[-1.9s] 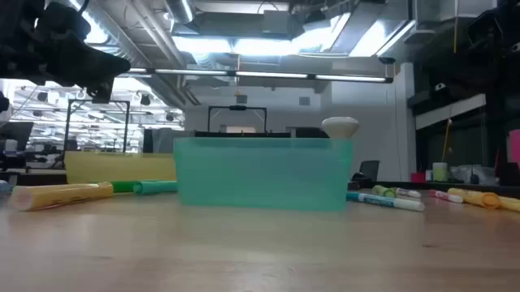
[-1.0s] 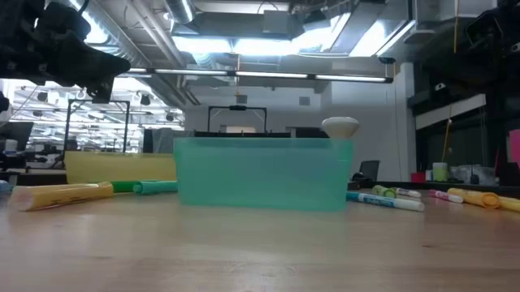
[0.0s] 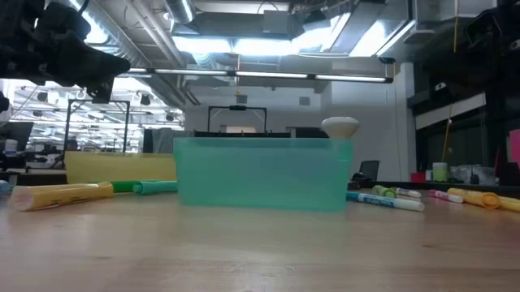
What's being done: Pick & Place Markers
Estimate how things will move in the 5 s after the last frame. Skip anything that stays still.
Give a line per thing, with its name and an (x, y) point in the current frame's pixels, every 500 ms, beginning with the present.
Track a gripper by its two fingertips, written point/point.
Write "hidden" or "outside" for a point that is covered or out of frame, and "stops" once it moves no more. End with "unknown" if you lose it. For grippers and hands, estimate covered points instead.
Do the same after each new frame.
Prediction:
robot's right gripper: (423, 64)/(421, 66) outside outside outside outside outside outside outside (464, 1)/(461, 3) (468, 23)/(464, 25) (483, 41)/(479, 42)

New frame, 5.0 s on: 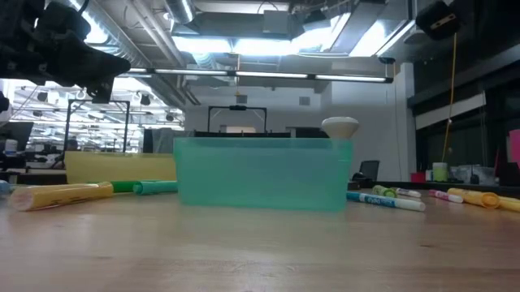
robot's right gripper: (483, 41)/(479, 42) (494, 79)/(489, 80) outside/(518, 99) outside outside outside outside outside/(514, 166) outside/(507, 177) outside/(508, 189) outside/(510, 190)

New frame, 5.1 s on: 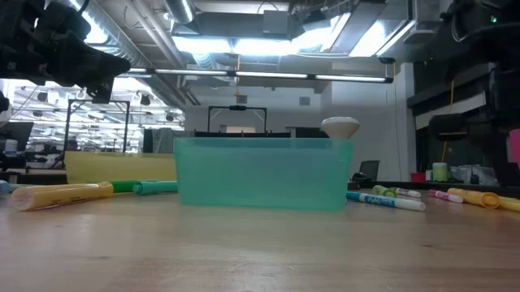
yellow marker: hidden (517, 202) (518, 202) (518, 202) hidden hidden hidden hidden hidden (401, 109) (342, 97)
pink and white marker: (446, 196) (441, 195) (435, 195) (439, 195) stops
robot's right gripper: outside/(512, 193) outside/(513, 205) outside/(517, 210) outside outside outside outside outside (498, 165)/(492, 165) (401, 108)/(397, 107) (342, 100)/(339, 99)

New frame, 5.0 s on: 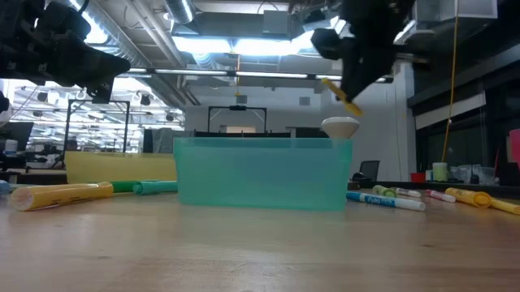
yellow marker: (342, 97) (296, 101) (271, 128) (265, 143) hidden hidden hidden hidden hidden hidden hidden
robot's right gripper: (342, 100)/(339, 99) (298, 105)/(295, 104) (272, 131)/(270, 130) (274, 147)/(270, 145) (275, 147)/(267, 144) (275, 144)/(267, 140) (275, 97)/(267, 93) (293, 85)/(283, 83) (365, 107)/(351, 108) (432, 116)/(415, 117) (495, 132)/(475, 133)

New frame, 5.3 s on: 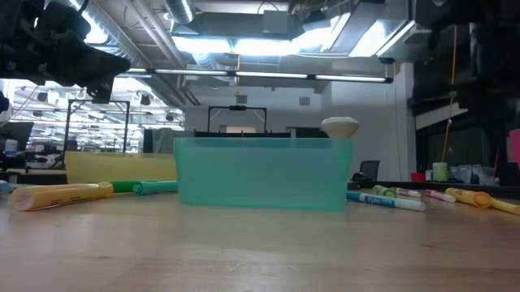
yellow marker: (502, 205) (502, 205) (502, 205) (502, 205) (500, 205) (497, 204) (493, 203) (478, 197) (416, 168) (354, 140) (304, 119)
orange marker: (469, 197) (469, 197) (469, 197) (466, 197) (460, 197) (458, 197) (455, 197) (454, 197) (455, 197) stops
pink and white marker: (440, 195) (440, 195) (440, 195) (440, 195) (437, 195) (430, 195) (423, 195) stops
robot's right gripper: outside/(499, 154) (500, 171)/(479, 170) (512, 184)/(490, 183) (510, 196)/(488, 195) (498, 205)/(477, 204) (500, 208)/(482, 206) (495, 207)/(487, 207) (483, 191)/(476, 191) (400, 115)/(394, 115) (324, 87)/(320, 86) (305, 129)/(301, 128)

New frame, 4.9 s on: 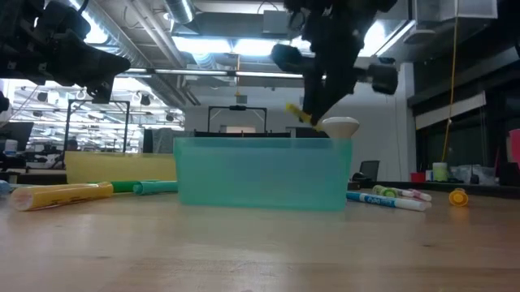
robot's right gripper: (310, 123)/(306, 122) (305, 139)/(296, 136) (307, 140)/(284, 130) (309, 100)/(288, 92) (337, 107)/(313, 101) (381, 111)/(352, 105) (447, 128)/(412, 125) (477, 155)/(439, 152) (480, 166)/(442, 163) (486, 180)/(448, 176) (484, 190)/(445, 185)

